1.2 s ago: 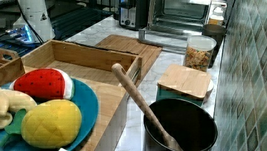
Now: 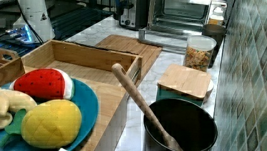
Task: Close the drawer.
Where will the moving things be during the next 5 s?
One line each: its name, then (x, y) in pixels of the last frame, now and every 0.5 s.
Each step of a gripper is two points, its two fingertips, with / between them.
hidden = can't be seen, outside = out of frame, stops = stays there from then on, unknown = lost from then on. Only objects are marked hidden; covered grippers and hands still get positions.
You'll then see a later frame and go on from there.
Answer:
wooden drawer with black handle: (81, 68) (81, 68) (81, 68) (81, 68) (81, 68) (75, 74) (65, 86) (55, 97) (45, 108) stops
black robot gripper: (127, 9)/(129, 8) (125, 16)/(127, 14) (121, 26)/(123, 24) (114, 39)/(116, 38) (110, 48)/(112, 46) (103, 56)/(105, 55) (94, 64)/(96, 63) (86, 73)/(88, 71) (77, 81)/(80, 79) stops

